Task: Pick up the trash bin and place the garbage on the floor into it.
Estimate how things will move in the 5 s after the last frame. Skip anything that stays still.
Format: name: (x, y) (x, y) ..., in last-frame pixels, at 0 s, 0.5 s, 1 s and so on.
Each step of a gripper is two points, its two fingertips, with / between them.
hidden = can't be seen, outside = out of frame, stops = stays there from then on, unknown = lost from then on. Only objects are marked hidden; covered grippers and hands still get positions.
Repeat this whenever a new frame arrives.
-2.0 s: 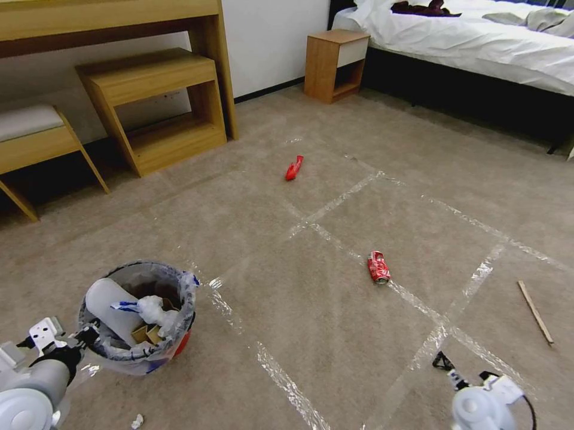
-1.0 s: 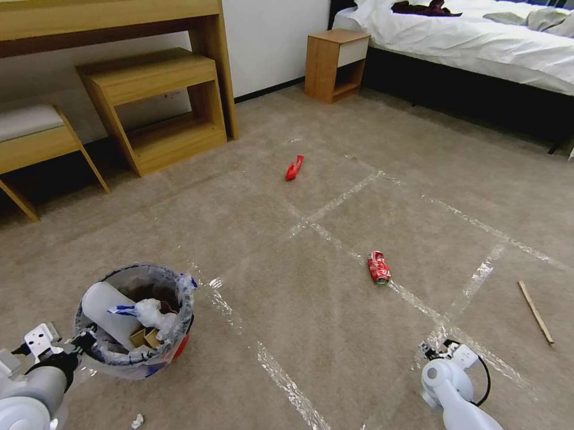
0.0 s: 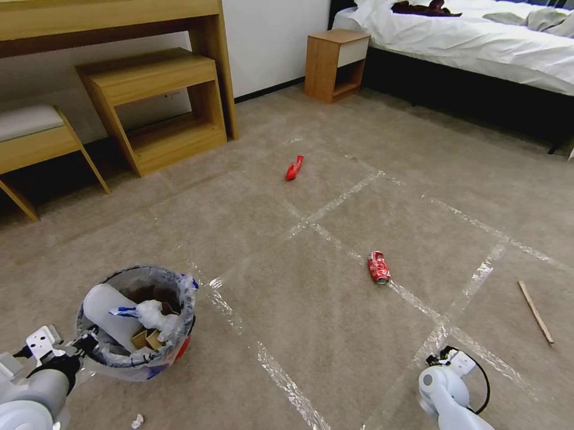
trash bin with plastic liner: (136, 323) (139, 323) (141, 325) (143, 325) (146, 324) (155, 316) (158, 312) (160, 311) (158, 307) stops
small black wrapper: (442, 362) (443, 359) (443, 353) (442, 297) (385, 215) (319, 193) (244, 196) (187, 219) (171, 258) (163, 277) (154, 291)
robot's left gripper: (96, 327)/(97, 327) (99, 328)/(99, 327) (100, 329)/(101, 329) (102, 329)/(102, 329) (106, 327)/(106, 327) (117, 314)/(117, 314) (118, 311)/(118, 311) (120, 308)/(120, 308) (118, 305)/(119, 304) stops
robot's right gripper: (448, 366)/(438, 357) (449, 362)/(448, 362) (452, 356)/(452, 356) (453, 301)/(453, 301) (390, 204)/(390, 204) (328, 186)/(328, 186) (256, 189)/(255, 189) (197, 215)/(197, 215) (185, 254)/(185, 254) (178, 273)/(178, 273) (163, 285)/(163, 285)

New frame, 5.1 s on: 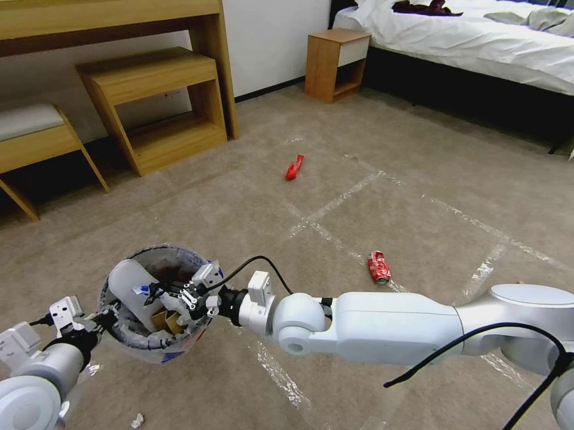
trash bin with plastic liner: (156, 304) (157, 303) (158, 302) (157, 302) (154, 302) (152, 302) (140, 305) stops
small black wrapper: (152, 294) (154, 304) (156, 315) (156, 320) (155, 321) (154, 322) (143, 327) stops
robot's left gripper: (119, 301)/(120, 301) (119, 301)/(120, 301) (119, 300)/(120, 300) (119, 300)/(119, 300) (119, 302)/(119, 302) (113, 301)/(113, 301) (103, 304)/(103, 303) (93, 306)/(93, 306) stops
robot's right gripper: (163, 285)/(162, 285) (159, 284)/(159, 284) (170, 276)/(162, 286) (177, 268)/(154, 296) (181, 244)/(148, 277) (268, 80)/(231, 88) (435, 42)/(402, 36) (520, 121)/(474, 116) (496, 219)/(449, 212) (484, 240)/(438, 232) (475, 241)/(430, 234)

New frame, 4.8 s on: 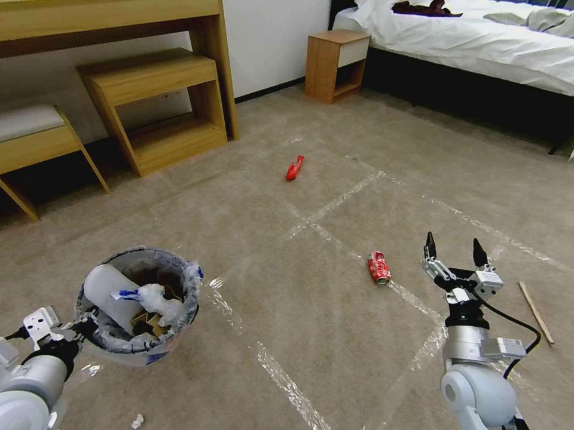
crushed red soda can: (378, 268) (382, 276) (387, 289) (391, 303) (396, 318) (397, 322) (398, 325) (395, 324) (392, 323) (398, 322) (393, 319)
robot's right gripper: (476, 241)/(431, 234) (473, 240)/(428, 233) (471, 240)/(426, 233) (467, 239)/(423, 233) (463, 242)/(420, 236) (458, 241)/(415, 235) (454, 275)/(417, 261) (436, 329)/(401, 316) (424, 346)/(390, 335) (407, 340)/(375, 330) (418, 330)/(384, 323)

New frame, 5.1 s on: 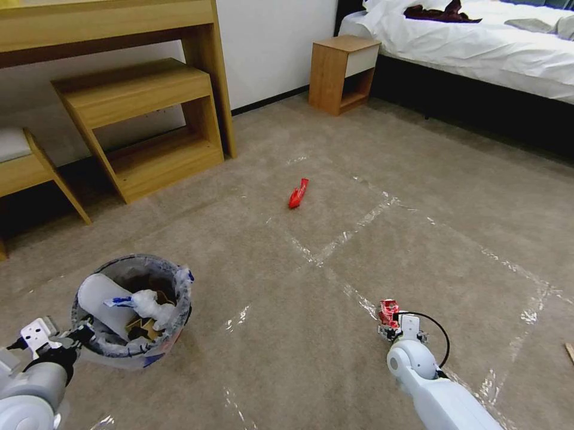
trash bin with plastic liner: (132, 312) (131, 313) (130, 315) (134, 313) (140, 310) (146, 307) (154, 304) (163, 301) (166, 294) stops
small black wrapper: (135, 332) (135, 334) (134, 336) (137, 335) (143, 332) (149, 329) (157, 324) (167, 320) hidden hidden (170, 314)
crushed red soda can: (391, 319) (391, 318) (392, 317) (375, 286) (347, 235) (319, 183) (250, 191) (172, 213) (139, 258) (136, 275) (142, 273)
robot's left gripper: (91, 316)/(91, 316) (87, 321)/(88, 321) (88, 320)/(88, 320) (87, 322)/(88, 322) (89, 319)/(90, 318) (99, 311)/(100, 311) (115, 301)/(115, 301) (128, 295)/(129, 294) (125, 288)/(126, 288) stops
robot's right gripper: (418, 330)/(385, 323) (408, 326)/(377, 320) (412, 326)/(382, 322) (402, 326)/(385, 323) (400, 287)/(382, 283) (335, 188)/(318, 193) (281, 183)/(263, 199) (205, 203)/(185, 221) (161, 265)/(142, 285) (160, 277)/(142, 298) (164, 275)/(146, 296)

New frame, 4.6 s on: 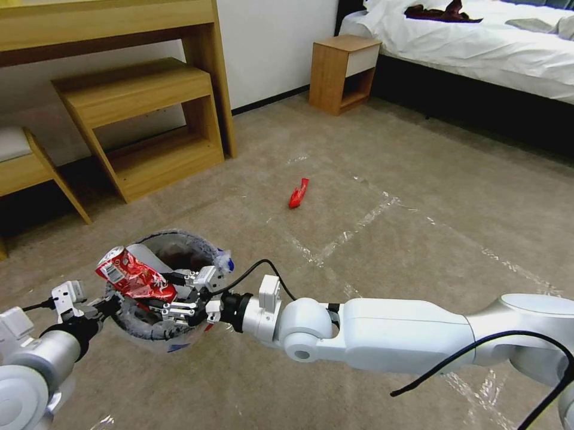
trash bin with plastic liner: (167, 290) (167, 292) (168, 292) (168, 293) (164, 294) (153, 294) (143, 295) (140, 296) stops
crushed red soda can: (136, 277) (144, 272) (161, 282) (177, 302) (173, 303) (163, 303) (153, 303) (150, 304) (151, 305) stops
robot's left gripper: (127, 287)/(128, 286) (127, 287)/(127, 287) (128, 288)/(128, 288) (128, 289)/(128, 289) (126, 291)/(126, 291) (121, 292)/(121, 292) (100, 294)/(101, 293) (98, 296)/(99, 296) stops
robot's right gripper: (160, 277)/(142, 298) (165, 274)/(148, 295) (177, 263)/(155, 289) (184, 257)/(153, 295) (177, 227)/(141, 262) (241, 104)/(203, 115) (413, 67)/(380, 65) (523, 144)/(474, 143) (491, 232)/(441, 228) (477, 242)/(428, 240) (471, 240)/(426, 238)

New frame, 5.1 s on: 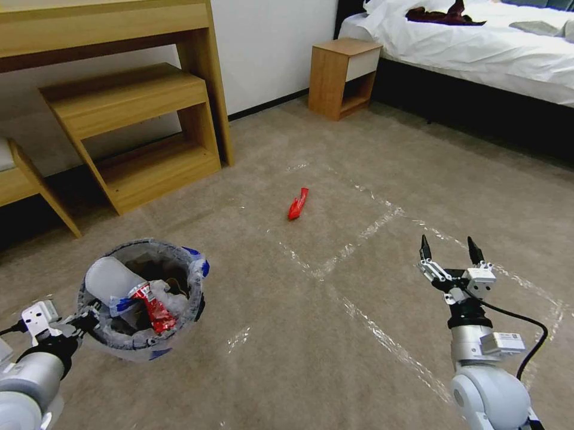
robot's right gripper: (470, 240)/(425, 238) (468, 240)/(420, 239) (464, 241)/(417, 240) (459, 242)/(413, 241) (458, 241)/(412, 240) (451, 240)/(407, 239) (391, 234)/(356, 228) (339, 277)/(309, 264) (327, 292)/(298, 283) (328, 299)/(299, 291) (319, 300)/(292, 292)

